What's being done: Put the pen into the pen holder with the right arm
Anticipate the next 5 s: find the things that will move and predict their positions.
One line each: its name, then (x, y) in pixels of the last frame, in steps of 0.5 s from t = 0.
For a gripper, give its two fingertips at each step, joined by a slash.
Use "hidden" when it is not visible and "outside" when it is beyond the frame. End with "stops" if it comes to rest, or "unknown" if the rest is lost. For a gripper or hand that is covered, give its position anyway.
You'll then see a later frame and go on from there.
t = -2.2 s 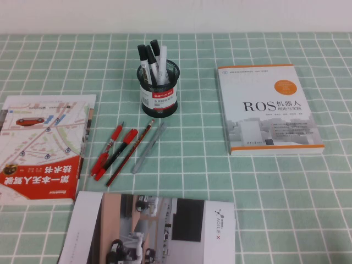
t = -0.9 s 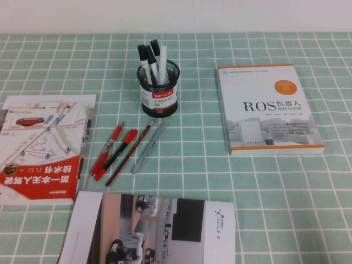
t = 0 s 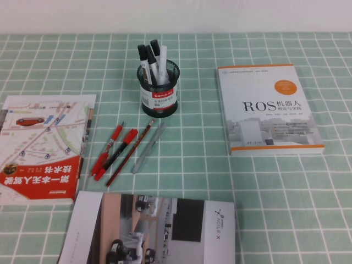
gray translucent pen: (149, 148) (149, 148) (149, 148) (149, 148) (155, 148) (164, 148) (172, 145) (180, 141) (179, 91) (170, 44) (162, 41)
robot's right gripper: outside (258, 140)/(258, 140) (165, 140)/(166, 139) (143, 144)/(161, 143) (153, 149)/(166, 147) (156, 152)/(164, 150) (158, 154)/(161, 153) (180, 156)/(184, 155) (171, 104)/(175, 104) (169, 39)/(172, 38) (158, 42)/(161, 42)

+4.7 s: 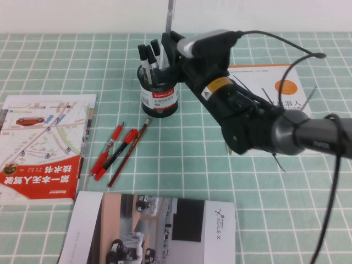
gray translucent pen: (167, 35) (158, 46) (161, 58) (163, 71) (164, 78) stops
robot's right gripper: (165, 37)/(168, 36) (157, 48)/(160, 48) (154, 62)/(158, 61) (150, 69)/(165, 65) (194, 60)/(194, 60) (292, 118)/(292, 118) (331, 164)/(331, 164) outside outside outside outside

